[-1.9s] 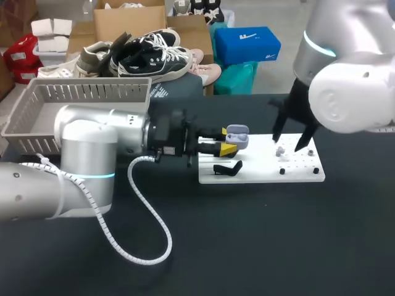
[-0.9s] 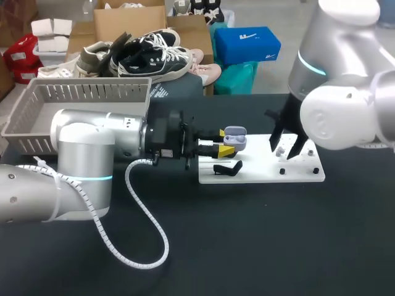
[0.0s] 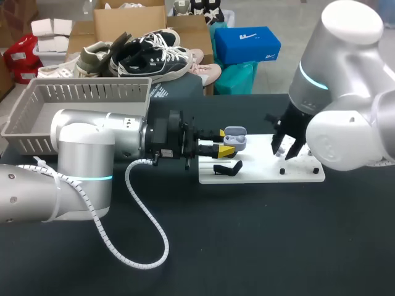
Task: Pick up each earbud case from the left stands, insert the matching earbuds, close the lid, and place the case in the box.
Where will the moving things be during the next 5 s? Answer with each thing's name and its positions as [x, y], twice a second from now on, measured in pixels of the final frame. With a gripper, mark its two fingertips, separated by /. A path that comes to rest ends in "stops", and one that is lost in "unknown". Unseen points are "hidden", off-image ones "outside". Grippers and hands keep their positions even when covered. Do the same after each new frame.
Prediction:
lavender earbud: [280, 151] [280, 151] [280, 151] [280, 151] [281, 138] [282, 122] [259, 120] [238, 128] [231, 128] [230, 130] [230, 131]
robot's right gripper: [278, 153]/[287, 158] [277, 152]/[286, 156] [278, 153]/[283, 155] [278, 152]/[284, 154] [283, 140]/[288, 142] [284, 125]/[291, 127] [256, 123]/[263, 124] [234, 130]/[241, 130] [229, 129]/[235, 129] [228, 128]/[234, 128] [226, 133]/[233, 133]

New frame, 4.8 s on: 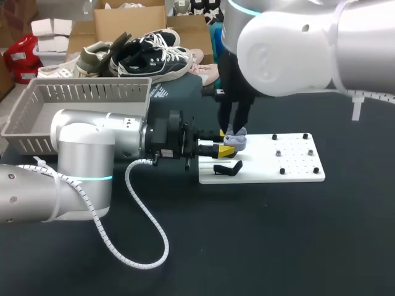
lavender earbud case: [235, 139] [235, 139] [235, 139] [235, 139] [235, 139] [235, 139] [235, 140] [235, 141] [235, 141] [230, 139] [218, 134]
lavender earbud: [230, 131] [230, 132] [231, 133] [231, 134] [231, 135] [230, 139] [230, 139] hidden hidden hidden hidden
robot's left gripper: [233, 139]/[233, 148] [233, 139]/[233, 148] [233, 139]/[233, 148] [233, 139]/[233, 148] [233, 139]/[233, 148] [233, 139]/[233, 148] [233, 139]/[233, 148] [233, 139]/[233, 148] [233, 140]/[233, 148] [233, 139]/[233, 148] [218, 133]/[218, 141]
robot's right gripper: [227, 132]/[233, 132] [228, 135]/[234, 135] [228, 137]/[234, 136] [228, 136]/[235, 136] [228, 137]/[235, 137] [222, 130]/[240, 130] [234, 118]/[272, 122] [239, 127]/[276, 131] [240, 128]/[278, 132] [245, 118]/[283, 124] [266, 121]/[304, 131]

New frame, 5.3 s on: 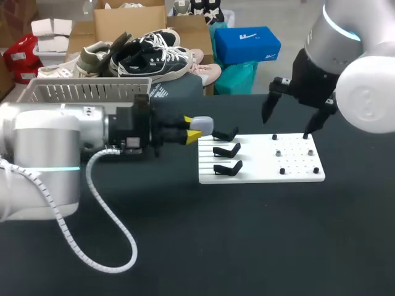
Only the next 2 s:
lavender earbud case: [201, 126] [158, 115] [131, 105] [125, 115] [119, 123]
robot's left gripper: [199, 125]/[200, 133] [153, 115]/[157, 122] [126, 107]/[131, 112] [107, 97]/[113, 101] [105, 83]/[121, 94]

